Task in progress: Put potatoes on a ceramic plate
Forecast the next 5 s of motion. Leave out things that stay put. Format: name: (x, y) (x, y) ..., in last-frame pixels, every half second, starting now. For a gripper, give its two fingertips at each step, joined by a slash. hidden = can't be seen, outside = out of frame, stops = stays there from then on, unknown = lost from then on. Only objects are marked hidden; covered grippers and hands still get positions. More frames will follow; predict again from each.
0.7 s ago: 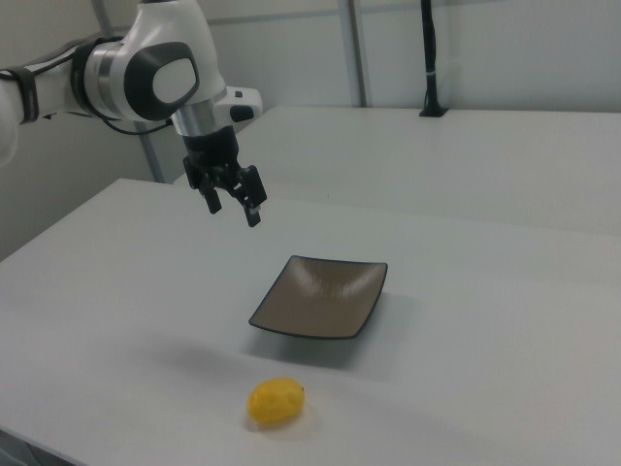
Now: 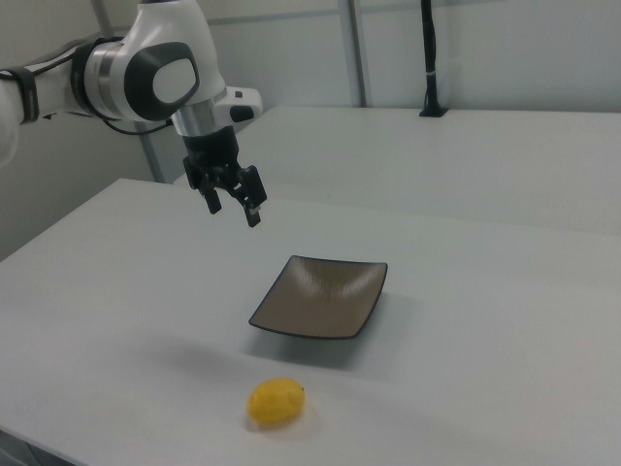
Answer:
yellow potato: (276, 401) (276, 401) (276, 401) (276, 401) (276, 401) (276, 401) (276, 401) (277, 400) (280, 399) (283, 385) (286, 356)
gripper: (255, 225)/(219, 213) (255, 225)/(219, 213) (268, 250)/(234, 236) (292, 290)/(261, 268) (297, 336)/(270, 304) (297, 382)/(273, 347) (303, 401)/(279, 364) (297, 409)/(273, 373) (285, 426)/(263, 393) (284, 421)/(267, 395) (287, 383)/(271, 357)

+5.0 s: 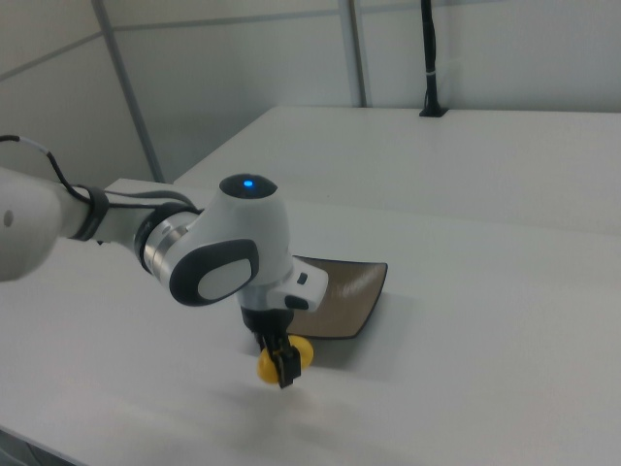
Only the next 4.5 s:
yellow potato: (285, 359) (295, 313) (307, 288) (322, 287) (319, 295) (319, 290) stops
gripper: (287, 388)/(270, 362) (293, 324)/(278, 297) (306, 316)/(291, 287) (310, 315)/(289, 278) (311, 306)/(290, 269) (292, 296)/(264, 266) (271, 267)/(237, 247) (248, 234)/(207, 222) (257, 219)/(216, 206) (246, 222)/(205, 211)

